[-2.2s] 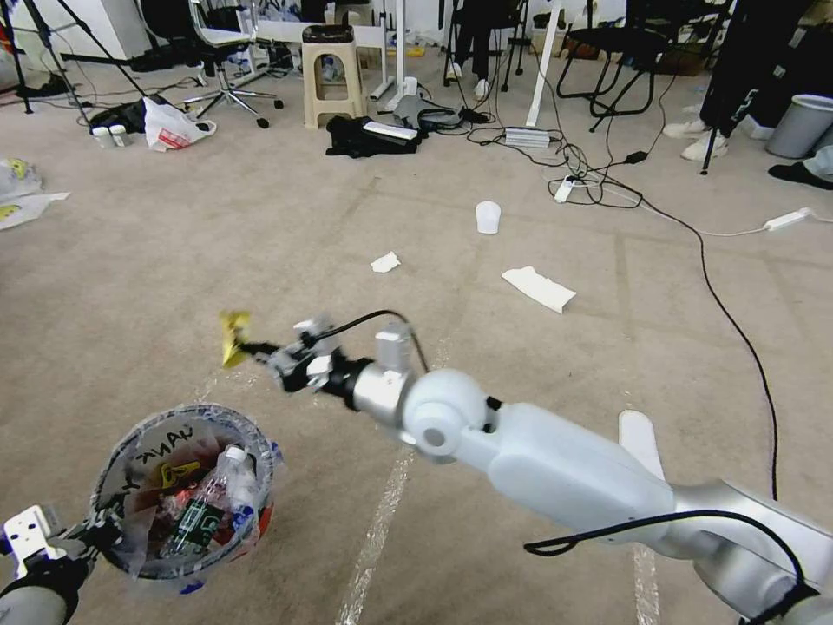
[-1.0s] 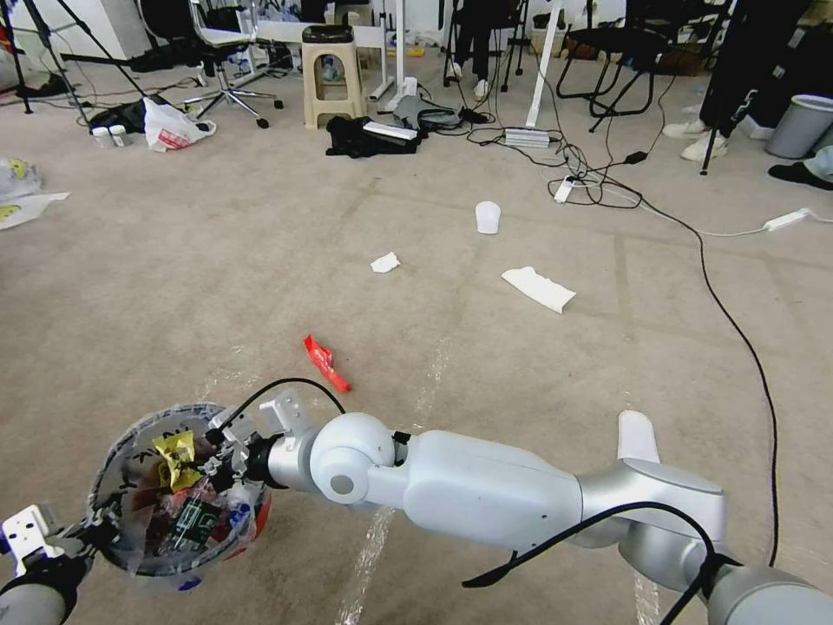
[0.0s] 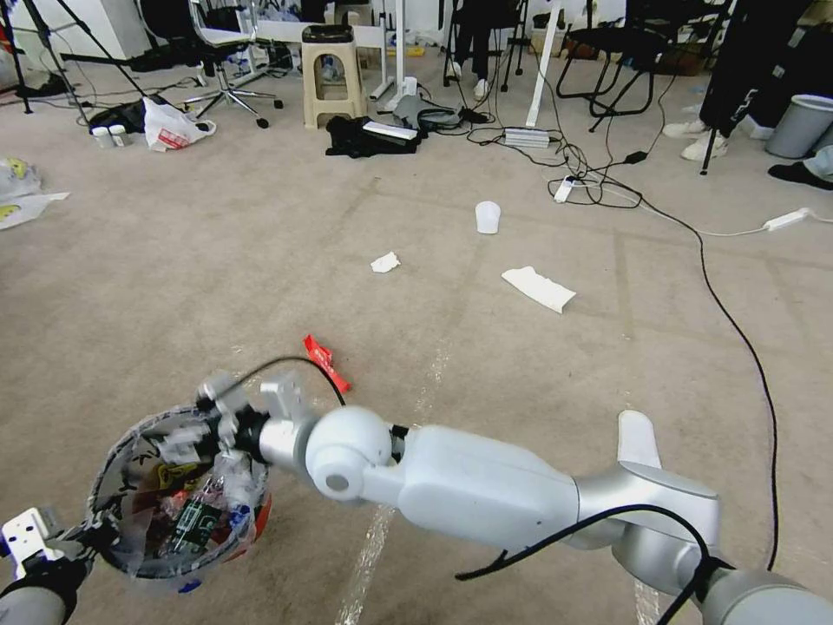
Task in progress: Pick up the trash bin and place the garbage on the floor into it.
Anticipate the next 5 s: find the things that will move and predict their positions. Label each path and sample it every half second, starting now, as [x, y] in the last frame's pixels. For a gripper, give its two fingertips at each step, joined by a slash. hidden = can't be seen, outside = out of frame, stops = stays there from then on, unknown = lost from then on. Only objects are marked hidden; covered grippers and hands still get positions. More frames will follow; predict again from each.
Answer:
robot's right gripper: [203, 412]/[156, 443] [278, 207]/[213, 223] [577, 185]/[517, 190] [660, 246]/[596, 242] [667, 275]/[603, 268] [682, 310]/[618, 301] [687, 340]/[623, 332] [685, 343]/[624, 335] [685, 340]/[623, 333] [677, 341]/[616, 333] [672, 341]/[612, 334]

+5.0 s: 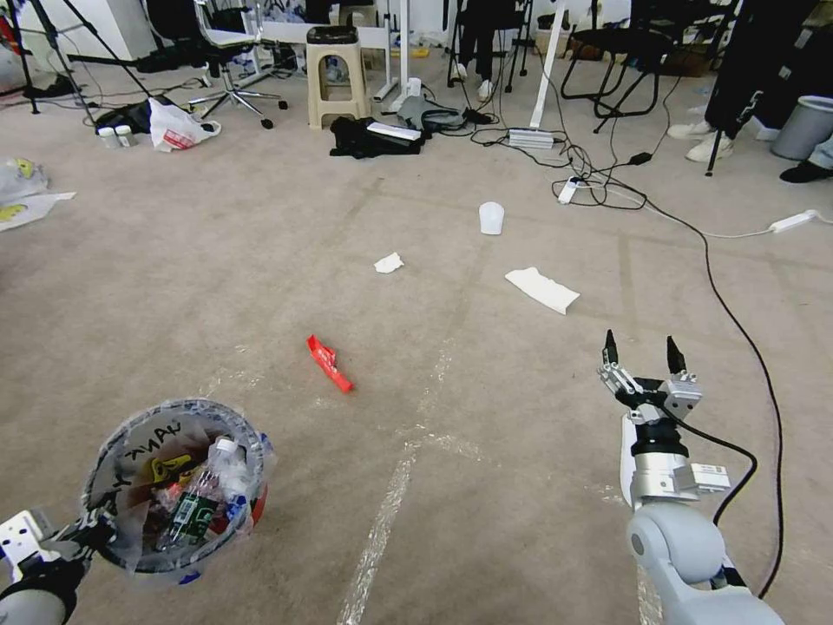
long red wrapper: [328, 365] [329, 364] [340, 361] [380, 356] [397, 355] [406, 355] [415, 355] [414, 372] [415, 391] [417, 414] [418, 437]
crumpled white tissue: [389, 263] [389, 263] [401, 263] [445, 264] [464, 265] [476, 267] [487, 268] [489, 278] [493, 290] [497, 304] [501, 318]
robot's right gripper: [672, 341]/[612, 334] [670, 341]/[611, 334] [670, 341]/[613, 334] [667, 340]/[609, 334] [666, 338]/[608, 332] [661, 340]/[600, 334] stops

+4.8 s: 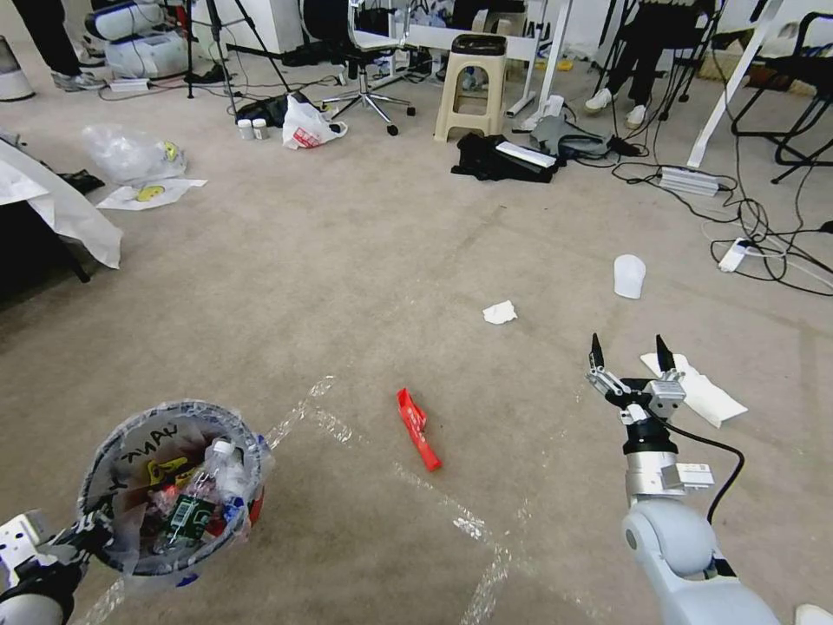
long red wrapper: [418, 428] [419, 450] [419, 465] [418, 466] [418, 466] [418, 466] [418, 466] [418, 466] [418, 466] [361, 414] [291, 348]
crumpled white tissue: [500, 312] [503, 326] [504, 334] stops
robot's right gripper: [662, 340]/[598, 337] [657, 335]/[594, 334] [655, 333]/[592, 332] [631, 337]/[578, 329] [520, 408]/[480, 405] [481, 405]/[445, 411] [447, 421]/[414, 431] [429, 435]/[401, 445] [425, 445]/[402, 455] [416, 453]/[411, 455] [409, 383]/[409, 383]

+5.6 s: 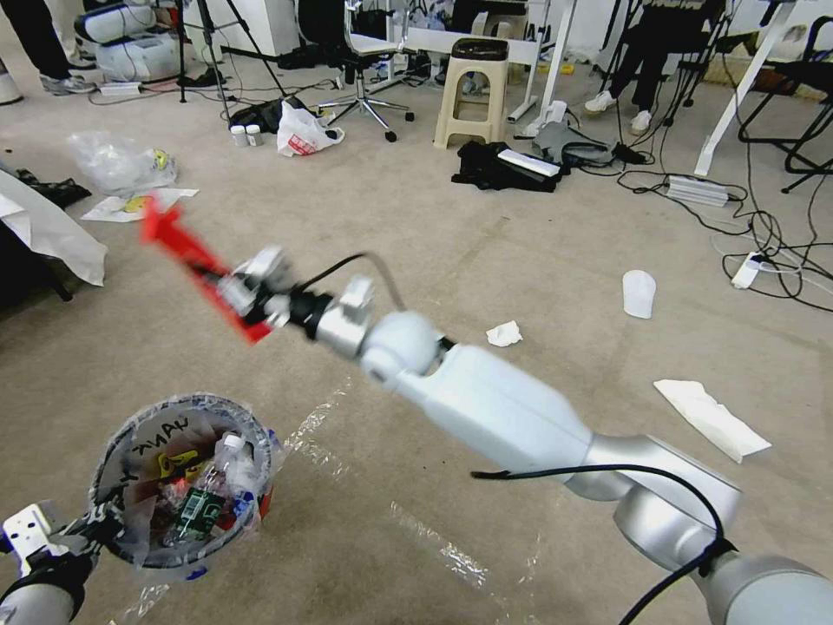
long red wrapper: [206, 270] [125, 396] [137, 458] [147, 432] [176, 432] [168, 477] [171, 474] [168, 473] [168, 474] [165, 477] [162, 480]
crumpled white tissue: [504, 335] [504, 335] [504, 335] [504, 335] [504, 335] [504, 335] [504, 335] [504, 335] [504, 335] [494, 334] [471, 330]
robot's right gripper: [203, 250]/[203, 250] [114, 357]/[114, 357] [118, 453]/[117, 455] [142, 416]/[125, 460] [163, 412]/[137, 489] [185, 388]/[161, 461] [318, 182]/[260, 226] [664, 200]/[598, 201] [697, 287]/[631, 279] [676, 305]/[611, 300] [681, 305]/[614, 301]

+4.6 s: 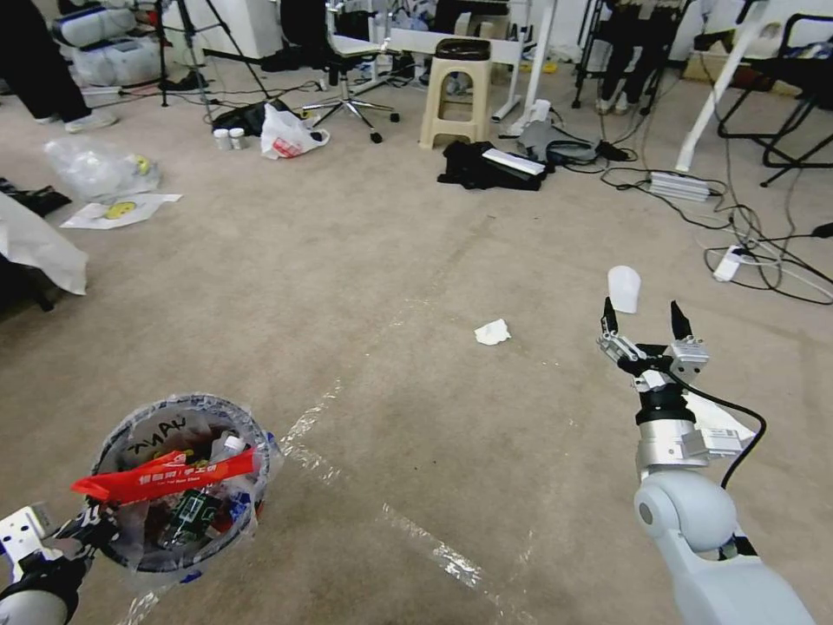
crumpled white tissue: [492, 333] [466, 329] [462, 329] [461, 332] [467, 372] [473, 413] [479, 450] [482, 465] stops
robot's right gripper: [677, 305]/[611, 300] [681, 306]/[614, 301] [674, 306]/[608, 303] [655, 313]/[591, 311] [662, 315]/[597, 313] [663, 315]/[598, 314] [661, 314]/[596, 312] [659, 313]/[594, 312] [640, 310]/[579, 310] [626, 337]/[570, 332] [546, 424]/[501, 413]

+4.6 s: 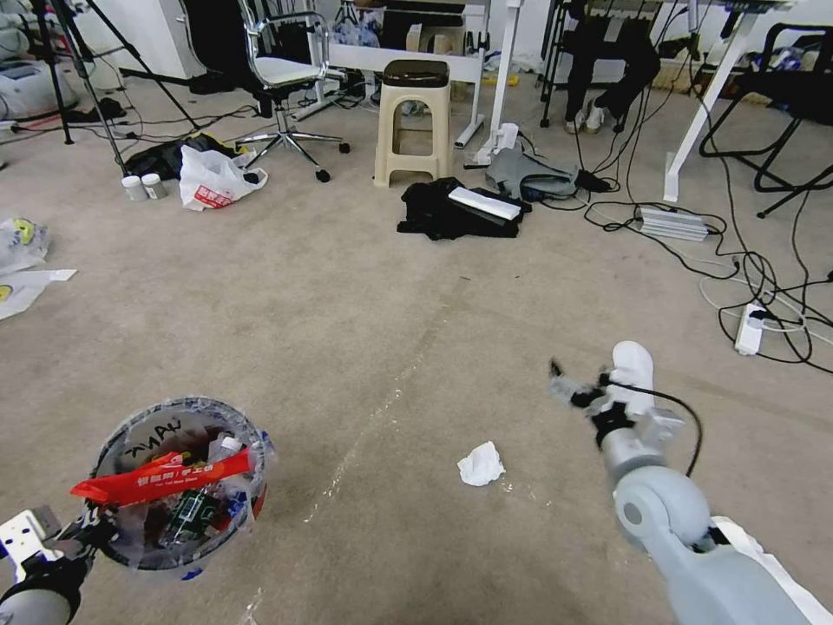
trash bin with plastic liner: [180, 488] [181, 489] [177, 492] [176, 493] [176, 495] [176, 495] [180, 493] [182, 491] [184, 492] [190, 486] [197, 479]
long red wrapper: [163, 479] [163, 480] [160, 483] [158, 484] [159, 486] [159, 486] [161, 484] [163, 483] [164, 483] [172, 477] [178, 469]
crumpled white tissue: [482, 465] [482, 465] [482, 465] [482, 465] [482, 465] [482, 465] [482, 465] [482, 465] [488, 458] [406, 357] [219, 362]
robot's left gripper: [111, 492]/[112, 492] [113, 493]/[114, 493] [109, 497]/[110, 497] [110, 497]/[110, 496] [109, 500]/[109, 499] [109, 500]/[109, 500] [112, 499]/[112, 499] [114, 498]/[115, 497] [116, 498]/[116, 498] [123, 491]/[123, 491] [129, 482]/[130, 481]
robot's right gripper: [607, 364]/[556, 356] [531, 436]/[486, 428] [497, 455]/[455, 446] [514, 483]/[472, 471] [528, 464]/[491, 457] [511, 457]/[472, 451] [516, 465]/[476, 458] [503, 463]/[481, 460] [492, 458]/[491, 458] [422, 358]/[422, 358] [237, 359]/[237, 359]

